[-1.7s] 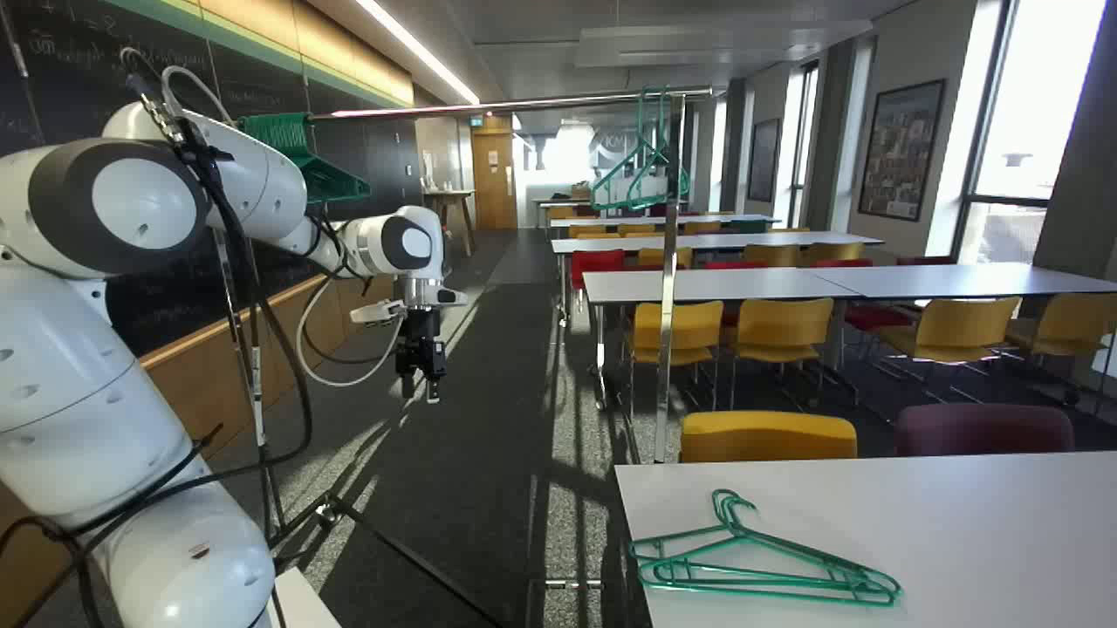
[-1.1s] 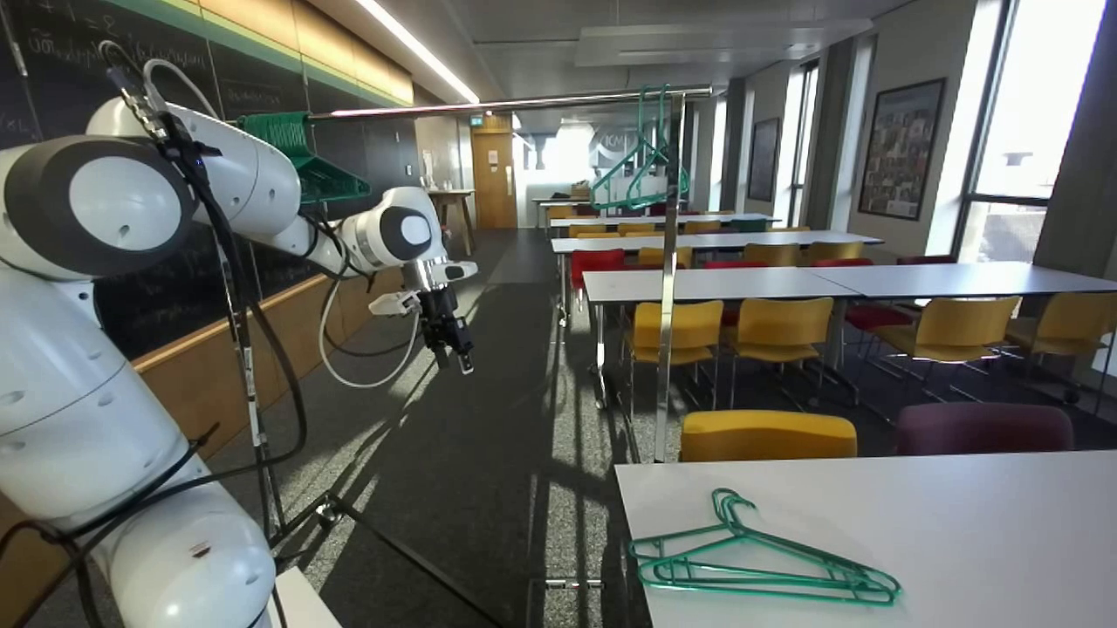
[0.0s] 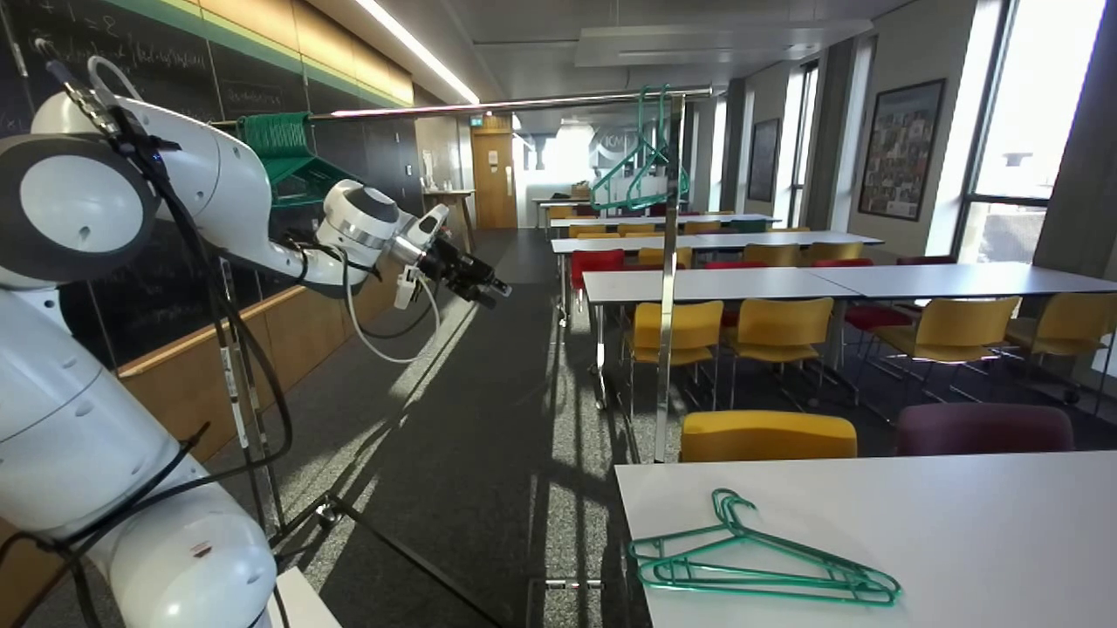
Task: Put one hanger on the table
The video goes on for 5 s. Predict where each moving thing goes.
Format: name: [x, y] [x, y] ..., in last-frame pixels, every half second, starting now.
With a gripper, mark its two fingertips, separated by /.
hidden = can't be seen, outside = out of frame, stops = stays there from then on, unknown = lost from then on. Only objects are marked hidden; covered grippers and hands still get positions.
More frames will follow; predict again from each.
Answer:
gripper: [510, 292]/[496, 304] [502, 309]/[487, 315] [502, 309]/[487, 315] [515, 309]/[500, 307] [563, 270]/[542, 266] [573, 226]/[550, 231] [574, 232]/[551, 236] [584, 212]/[564, 222] [606, 215]/[587, 219] [616, 220]/[595, 216] [613, 205]/[590, 203]

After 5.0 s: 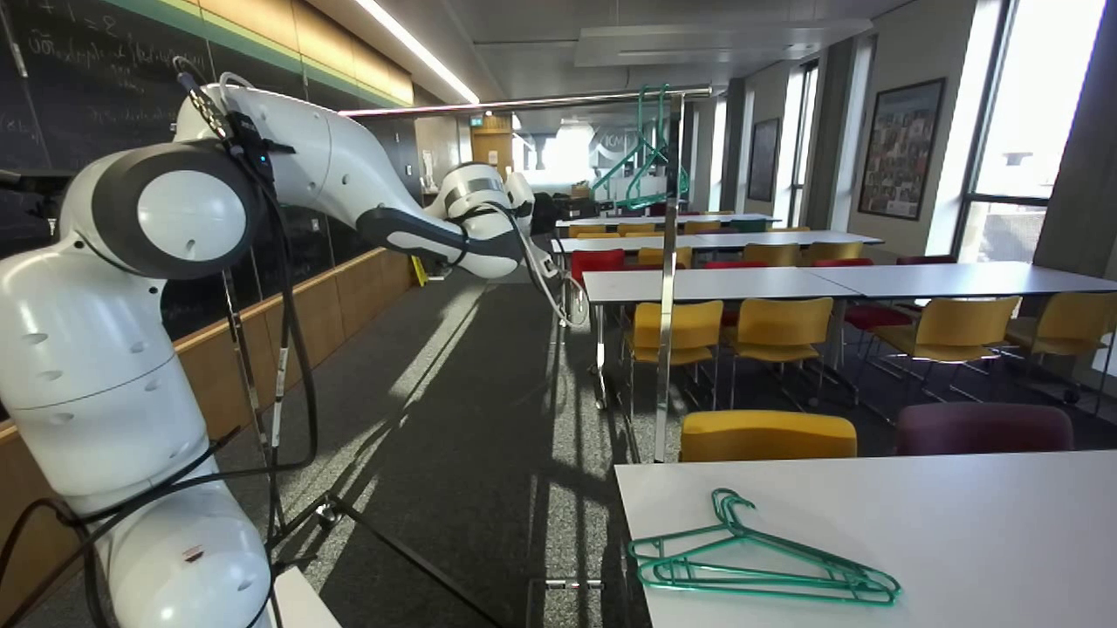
green plastic hanger: [635, 164] [636, 164] [637, 164] [636, 164] [635, 164] [635, 163] [635, 162] [635, 161] [626, 155] [609, 143] [596, 142]
gripper: [613, 205]/[590, 203] [611, 203]/[593, 202] [604, 202]/[600, 202] [605, 202]/[592, 202] [597, 205]/[574, 203] [591, 205]/[570, 204] [587, 205]/[580, 205] [584, 205]/[583, 205] [582, 189]/[579, 189] [563, 178]/[560, 178] [543, 184]/[541, 184]

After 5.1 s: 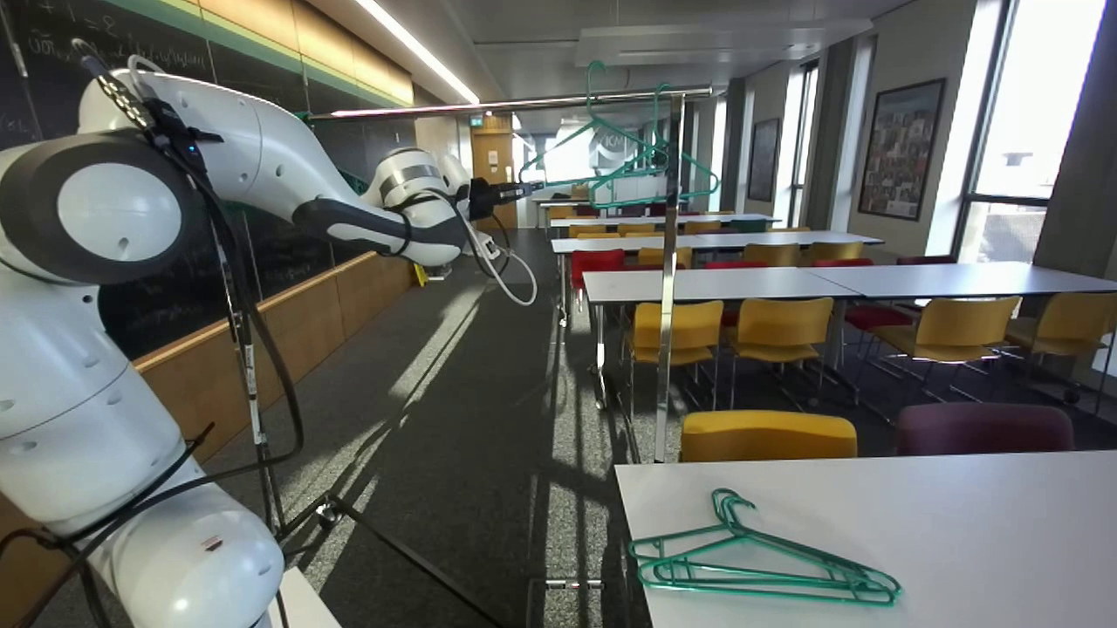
green plastic hanger: [593, 143] [602, 151] [598, 163] [596, 182] [596, 220] [599, 282] [594, 333] [607, 369] [655, 347] [703, 326] [736, 328]
gripper: [542, 185]/[540, 185] [543, 191]/[541, 191] [537, 198]/[535, 198] [527, 213]/[525, 213] [529, 233]/[526, 233] [540, 286]/[538, 286] [536, 312]/[534, 311] [536, 337]/[534, 337] [592, 328]/[590, 330] [642, 320]/[640, 324] [656, 330]/[655, 334]

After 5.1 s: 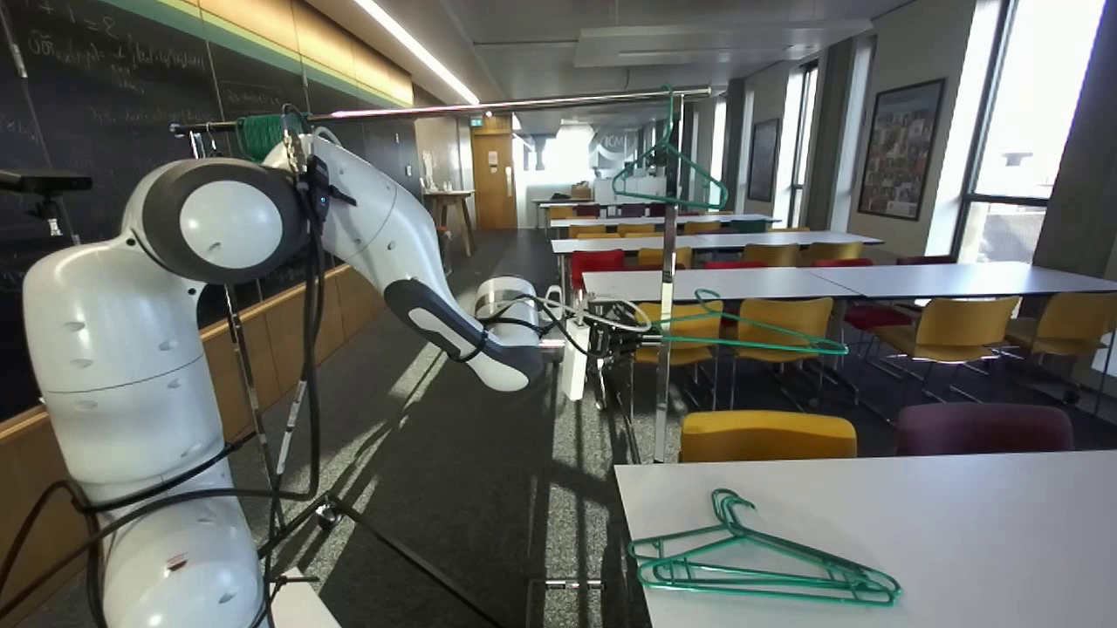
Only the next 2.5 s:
green plastic hanger: [738, 331] [754, 357] [759, 392] [761, 398] [745, 420] [724, 455]
gripper: [659, 334]/[658, 338] [672, 359]/[671, 363] [676, 392]/[675, 395] [681, 398]/[681, 401] [667, 410]/[666, 414] [647, 463]/[645, 466]

